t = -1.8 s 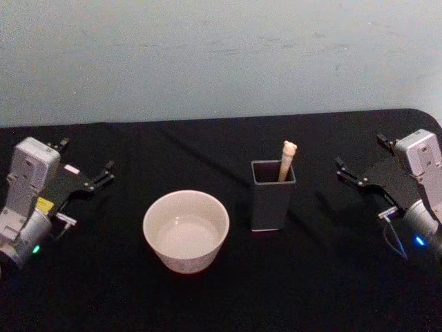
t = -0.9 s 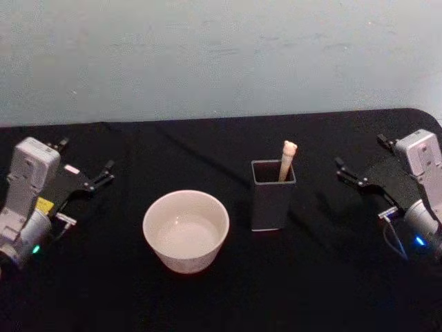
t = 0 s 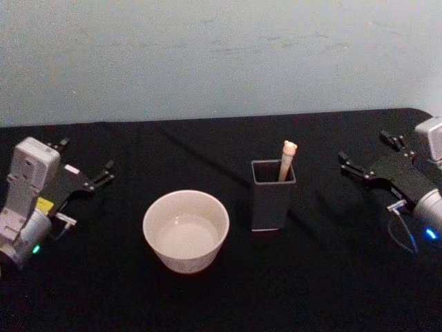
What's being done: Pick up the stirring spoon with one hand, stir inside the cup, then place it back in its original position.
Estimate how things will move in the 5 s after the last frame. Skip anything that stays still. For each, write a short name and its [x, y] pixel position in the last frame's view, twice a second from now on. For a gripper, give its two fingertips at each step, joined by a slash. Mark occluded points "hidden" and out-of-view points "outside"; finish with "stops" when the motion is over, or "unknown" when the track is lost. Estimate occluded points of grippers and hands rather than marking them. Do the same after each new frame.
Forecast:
metal spoon with cream bear handle: [281, 180] [281, 180] [281, 180] [281, 180] [281, 180] [281, 180] [281, 180] [284, 178] [285, 177] [286, 173] [290, 158]
robot's right gripper: [345, 156]/[384, 135] [328, 176]/[361, 153] [297, 179]/[328, 154] [274, 163]/[305, 140] [270, 155]/[302, 134] [271, 155]/[302, 135] [273, 153]/[299, 136] [282, 148]/[292, 141] [284, 147]/[291, 143] [283, 147]/[290, 142] [287, 127]/[295, 123]

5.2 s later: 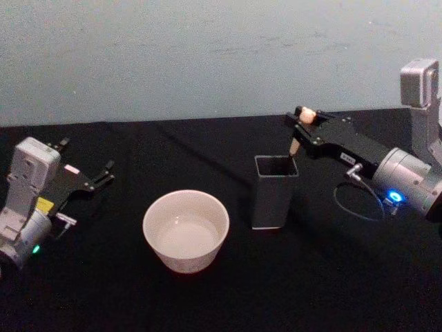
metal spoon with cream bear handle: [294, 149] [294, 121] [270, 123] [244, 130] [217, 156] [200, 181] [190, 192] [188, 186] [186, 180] [200, 195] [189, 207]
robot's right gripper: [292, 116]/[299, 111] [295, 82]/[303, 77] [276, 63]/[284, 59] [235, 86]/[242, 81] [203, 115]/[210, 109] [185, 145]/[192, 139] [171, 163]/[178, 157] [156, 168]/[163, 161] [163, 149]/[170, 143] [187, 162]/[194, 154] [173, 182]/[179, 174]

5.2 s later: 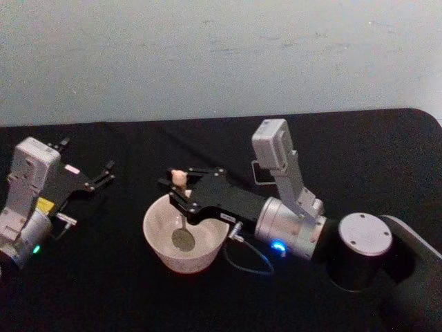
metal spoon with cream bear handle: [182, 211] [182, 197] [196, 198] [191, 217] [176, 214] [180, 192] [203, 195] [195, 213] [179, 213] [191, 207] [204, 201]
robot's right gripper: [164, 181]/[171, 173] [164, 163]/[171, 156] [185, 167]/[192, 160] [176, 193]/[181, 186] [152, 190]/[158, 182] [163, 159]/[170, 153] [193, 164]/[199, 157] [181, 186]/[187, 179] [157, 179]/[163, 172] [176, 163]/[183, 157] [189, 170]/[196, 163]

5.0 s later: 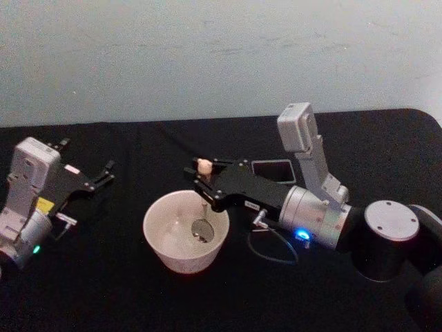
metal spoon with cream bear handle: [204, 201] [213, 168] [238, 124] [276, 121] [285, 127] [281, 140] [279, 154] [278, 163] [280, 167] [281, 170] [281, 175]
robot's right gripper: [189, 170]/[196, 163] [201, 133]/[209, 127] [236, 82]/[244, 79] [282, 71]/[290, 68] [284, 86]/[292, 83] [271, 102]/[279, 99] [270, 120]/[278, 116] [274, 129]/[281, 126] [277, 133]/[284, 131] [277, 134]/[284, 132] [272, 135]/[287, 130]

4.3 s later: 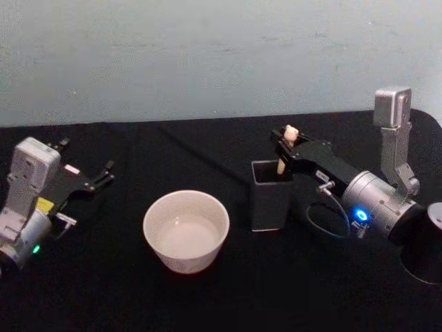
metal spoon with cream bear handle: [280, 169] [281, 173] [281, 177] stops
robot's right gripper: [277, 134]/[284, 132] [275, 134]/[285, 131] [267, 136]/[291, 128] [263, 137]/[297, 126] [310, 71]/[350, 66] [338, 117]/[381, 108] [336, 153]/[377, 143] stops

